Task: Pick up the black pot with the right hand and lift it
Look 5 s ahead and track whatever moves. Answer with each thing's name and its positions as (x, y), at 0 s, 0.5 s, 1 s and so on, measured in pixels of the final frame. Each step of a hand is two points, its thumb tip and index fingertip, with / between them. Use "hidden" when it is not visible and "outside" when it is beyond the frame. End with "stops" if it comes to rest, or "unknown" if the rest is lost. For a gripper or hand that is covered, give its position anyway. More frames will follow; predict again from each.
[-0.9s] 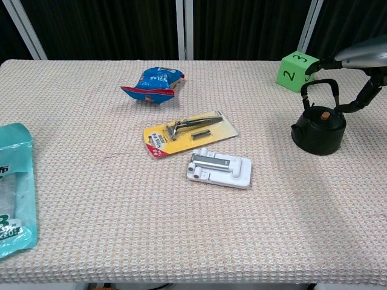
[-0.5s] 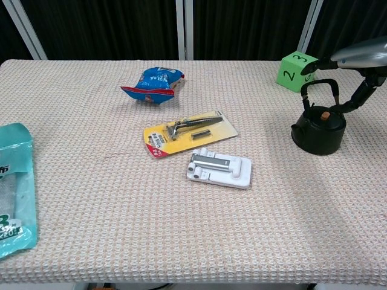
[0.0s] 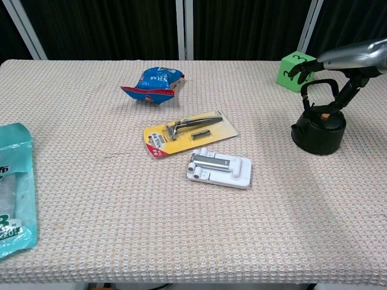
black pot with handle: (319, 125) (319, 125) (319, 125) (320, 128) (326, 132) (329, 134) (324, 133) (328, 117) (333, 103) (336, 96) (338, 89)
right robot hand: (312, 109)/(290, 76) (311, 107)/(302, 94) (310, 109)/(309, 106) (310, 117)/(312, 111) (315, 121)/(317, 113) (319, 130)/(323, 114) (322, 128)/(326, 107) (321, 107)/(326, 86) (320, 87)/(327, 68) (317, 69)/(327, 58) (314, 58)/(325, 51)

